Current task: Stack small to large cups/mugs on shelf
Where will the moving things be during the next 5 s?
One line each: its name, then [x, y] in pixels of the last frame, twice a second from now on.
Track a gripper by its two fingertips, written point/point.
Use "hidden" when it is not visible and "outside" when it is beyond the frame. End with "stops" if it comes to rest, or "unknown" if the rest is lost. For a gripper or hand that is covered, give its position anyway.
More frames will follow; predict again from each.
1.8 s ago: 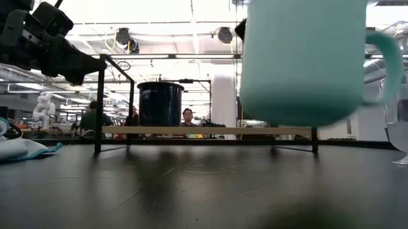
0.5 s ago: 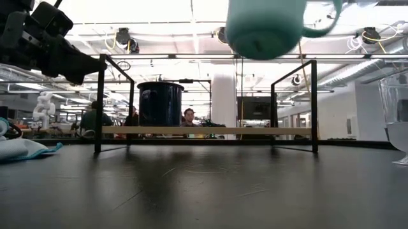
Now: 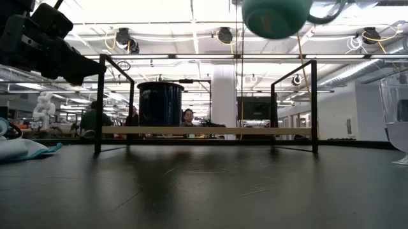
mint green mug: [284, 5] [284, 28] [252, 32] [235, 61] [224, 80] [233, 95] [227, 100] [222, 103] stops
left gripper: [106, 67]/[104, 70] [106, 67]/[104, 70] [106, 67]/[104, 70] [106, 67]/[104, 70] [106, 67]/[104, 70] [106, 69]/[104, 71] [105, 73]/[103, 76] [104, 77]/[102, 80] stops
right gripper: outside [287, 14]/[288, 19] [256, 19]/[258, 24] [236, 51]/[238, 54] [225, 73]/[227, 75] [235, 88]/[237, 91] [229, 92]/[230, 94] [223, 94]/[225, 97] [221, 95]/[223, 97] stops

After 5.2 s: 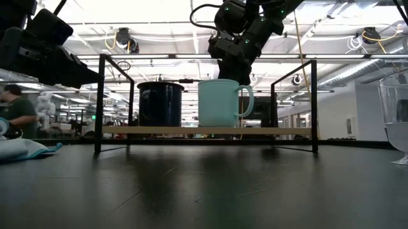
left gripper: [104, 77]/[102, 80] [104, 77]/[102, 80] [106, 65]/[104, 68] [105, 46]/[103, 49] [103, 39]/[102, 42] [104, 41]/[102, 44] [103, 43]/[102, 46] stops
right gripper: [219, 92]/[224, 95] [218, 78]/[216, 75] [233, 48]/[232, 47] [261, 26]/[262, 29] [294, 31]/[295, 33] [313, 39]/[315, 41] [333, 39]/[335, 42] [360, 18]/[363, 20] [378, 0]/[389, 0] [373, 10]/[402, 8] [373, 53]/[404, 45]

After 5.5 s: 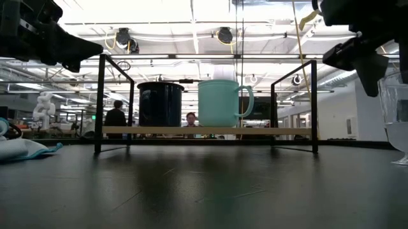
clear glass mug: [403, 118] [403, 117] [403, 117] [401, 100] [397, 74] [398, 74] [384, 60] [337, 28] [301, 20] [289, 41] [283, 74]
right gripper: [373, 97]/[405, 83] [377, 102]/[399, 93] [381, 107]/[393, 102] [378, 97]/[385, 93] [370, 78]/[376, 73] [375, 76]/[382, 71] [362, 59]/[370, 53] [333, 33]/[340, 29] [296, 17]/[300, 14] [280, 38]/[284, 35] [268, 70]/[272, 68]

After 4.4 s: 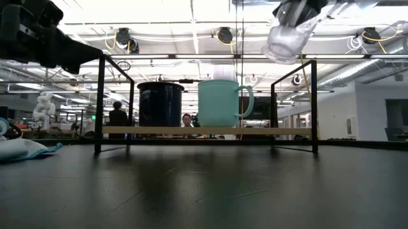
clear glass mug: [290, 34] [283, 70] [280, 90] [272, 94] [270, 98] [275, 103] [269, 104] [263, 106] stops
left gripper: [103, 52]/[101, 54] [103, 55]/[101, 58] [103, 55]/[101, 58] [103, 55]/[101, 58] [103, 57]/[101, 60] [103, 58]/[101, 60] [102, 61]/[101, 63] [102, 64]/[100, 66] [101, 66]/[100, 68] [101, 66]/[100, 69] [102, 56]/[101, 59]
right gripper: [282, 31]/[286, 28] [269, 66]/[273, 64] [265, 86]/[269, 84] [258, 88]/[261, 87] [256, 91]/[260, 91] [259, 95]/[262, 95] [256, 97]/[259, 96] [253, 99]/[256, 98] [250, 100]/[256, 100] [245, 95]/[253, 97] [246, 73]/[251, 73]

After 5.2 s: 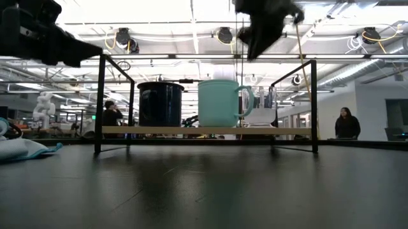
left gripper: [103, 50]/[101, 52] [101, 41]/[100, 44] [95, 33]/[94, 37] [92, 39]/[91, 42] [89, 48]/[88, 51] [89, 54]/[87, 57] [94, 60]/[93, 63] [100, 64]/[98, 67] [101, 65]/[100, 67] [102, 71]/[100, 73] [102, 79]/[101, 81]
right gripper: [247, 60]/[251, 60] [281, 12]/[283, 14] [308, 21]/[310, 23] [310, 35]/[311, 37] [315, 38]/[316, 40] [314, 50]/[315, 52] [311, 63]/[313, 66] [310, 69]/[312, 72] stops

